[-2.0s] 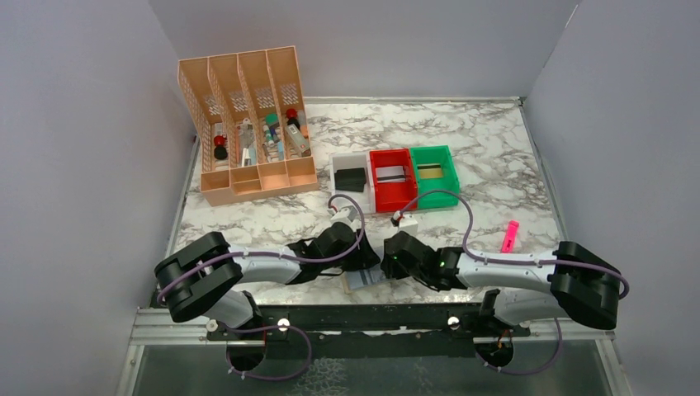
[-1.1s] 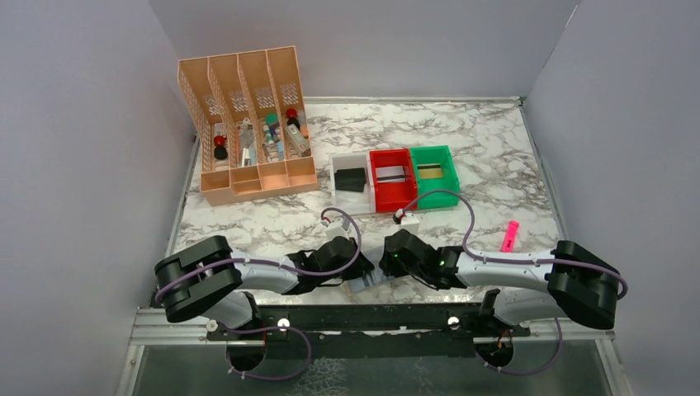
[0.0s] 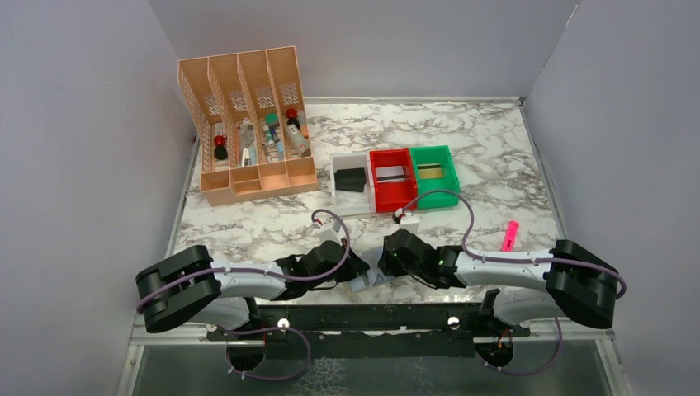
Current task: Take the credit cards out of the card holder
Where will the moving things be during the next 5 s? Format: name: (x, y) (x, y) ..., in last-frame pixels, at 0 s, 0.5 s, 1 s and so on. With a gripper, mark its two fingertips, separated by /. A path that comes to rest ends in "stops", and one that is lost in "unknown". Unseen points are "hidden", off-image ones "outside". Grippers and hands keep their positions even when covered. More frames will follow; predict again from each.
card holder with blue sleeves: (373, 272) (363, 263) stops
silver credit card: (360, 275) (354, 261) (351, 257) (346, 251) (347, 241) (362, 245) (364, 246) (370, 233) (382, 199) (390, 167) hidden
robot's left gripper: (368, 265)/(368, 265) (360, 260)/(360, 260) (351, 256)/(351, 256) (343, 251)/(343, 251) (343, 239)/(343, 239) (358, 245)/(358, 245) (360, 247)/(360, 247) (356, 247)/(360, 249) (330, 239)/(351, 240) (315, 242)/(340, 241) (311, 242)/(336, 241)
robot's right gripper: (380, 262)/(388, 261) (378, 260)/(387, 258) (368, 260)/(378, 256) (361, 252)/(375, 248) (378, 242)/(389, 239) (372, 249)/(379, 245) (369, 253)/(371, 250) (370, 251)/(370, 251) (381, 212)/(381, 212) (396, 175)/(396, 175) (393, 167)/(393, 167)

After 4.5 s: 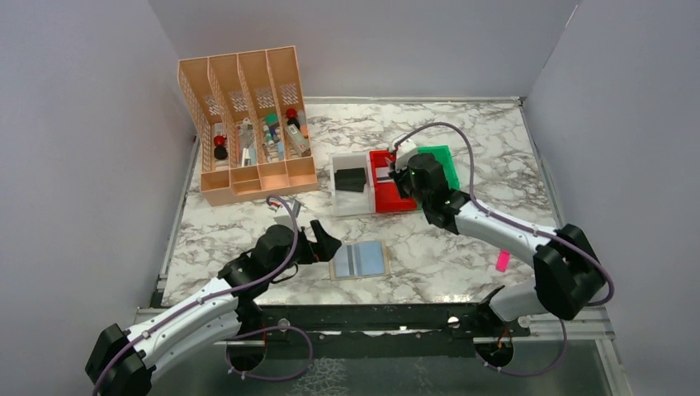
robot's right gripper: (396, 175)/(396, 175) (393, 167)/(393, 167) (391, 169)/(391, 169) (392, 170)/(394, 167) (390, 171)/(390, 171) (388, 169)/(388, 169) (389, 175)/(389, 175) (388, 175)/(389, 173) (391, 170)/(396, 159) (383, 188)/(392, 185) (357, 256)/(367, 252)

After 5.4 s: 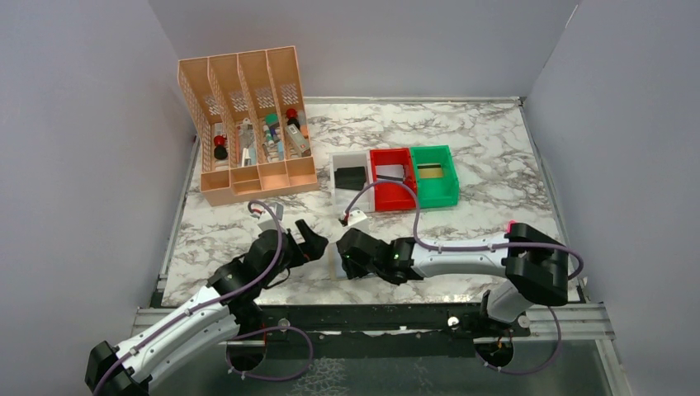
robot's left gripper: (301, 246)/(326, 239) (298, 247)/(323, 240) (297, 249)/(322, 242) (296, 250)/(321, 243) (296, 251)/(321, 243) (296, 251)/(321, 243) (296, 251)/(321, 243) (298, 250)/(323, 243) (308, 250)/(332, 244) (325, 250)/(346, 247) (335, 252)/(353, 249)
robot's right gripper: (344, 265)/(355, 259) (340, 266)/(352, 260) (340, 267)/(352, 261) (337, 263)/(350, 258) (337, 262)/(354, 256) (338, 260)/(347, 258) (339, 260)/(348, 258) (347, 263)/(347, 263) (352, 260)/(352, 260) (356, 261)/(356, 261) (357, 258)/(357, 258)

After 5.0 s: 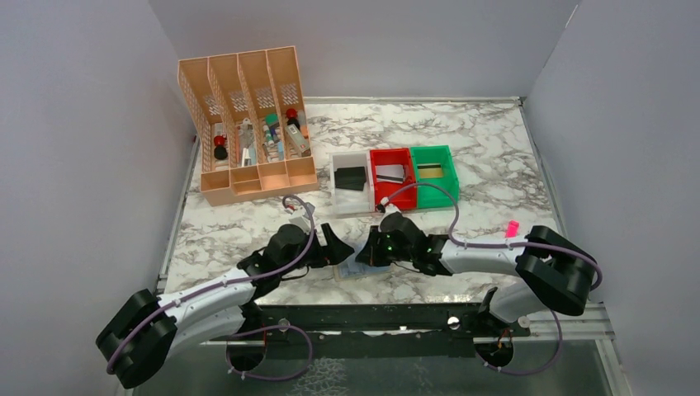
robot's left gripper: (335, 251)/(353, 249) (346, 253)/(358, 252) (365, 249)/(373, 249) (378, 248)/(387, 248) (356, 250)/(371, 249) (354, 254)/(370, 253) (358, 254)/(370, 253) (360, 255)/(365, 254) (361, 254)/(361, 254) (357, 255)/(357, 255) (351, 253)/(351, 253)
robot's right gripper: (357, 258)/(357, 258) (359, 258)/(359, 258) (369, 257)/(375, 257) (391, 251)/(397, 251) (372, 255)/(377, 255) (375, 257)/(381, 256) (374, 257)/(379, 256) (374, 256)/(379, 256) (373, 256)/(379, 256) (374, 256)/(379, 256) (368, 256)/(373, 255)

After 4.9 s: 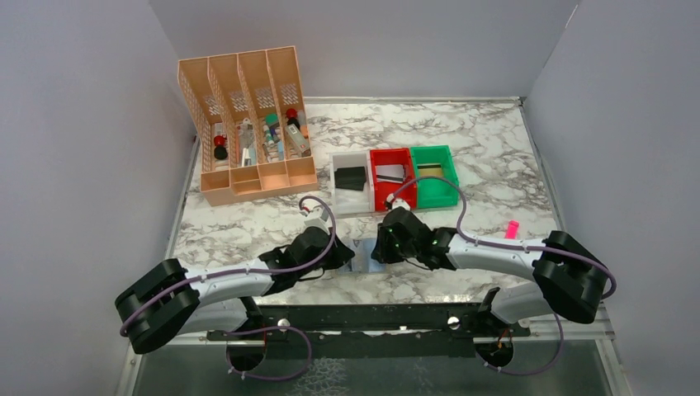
silver credit card: (353, 255) (353, 255) (354, 255) (353, 254) (347, 250) (340, 246) (338, 247) (342, 240) (350, 235) (360, 232) (366, 231)
robot's left gripper: (353, 252)/(353, 252) (351, 253)/(351, 253) (352, 255)/(355, 255) (355, 255)/(355, 255) (345, 249)/(345, 249) (337, 247)/(337, 247) (336, 247)/(336, 247) (340, 245)/(340, 245) (347, 232)/(347, 232) (357, 232)/(357, 232) (361, 231)/(361, 231)
robot's right gripper: (373, 255)/(377, 255) (364, 259)/(368, 258) (363, 258)/(367, 258) (364, 257)/(368, 257) (370, 255)/(375, 255) (353, 257)/(357, 256) (360, 256)/(367, 255) (367, 239)/(385, 235) (384, 230)/(399, 230) (378, 240)/(381, 240) (378, 238)/(379, 238)

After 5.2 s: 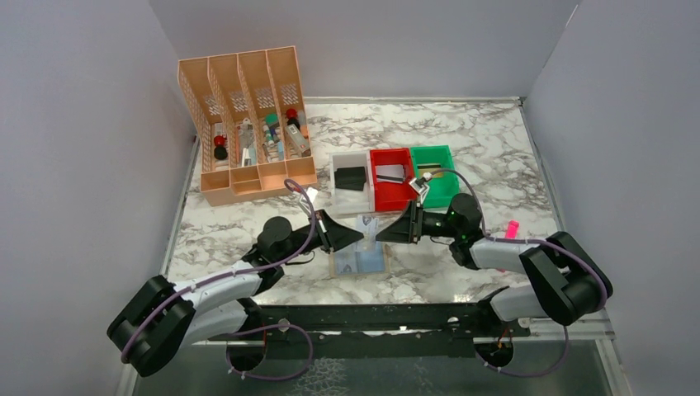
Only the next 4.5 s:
silver credit card: (368, 231) (369, 230) (370, 230) (376, 218) (392, 189) hidden hidden hidden hidden hidden
robot's left gripper: (363, 233)/(363, 233) (365, 233)/(365, 233) (362, 236)/(364, 236) (346, 234)/(363, 234) (316, 231)/(342, 230) (311, 237)/(337, 235) stops
robot's right gripper: (377, 237)/(377, 237) (373, 235)/(373, 236) (372, 236)/(372, 236) (377, 228)/(377, 228) (396, 187)/(396, 187) (394, 173)/(394, 173) (389, 164)/(389, 164) (388, 166)/(388, 166) (393, 166)/(393, 166) (390, 173)/(393, 170)

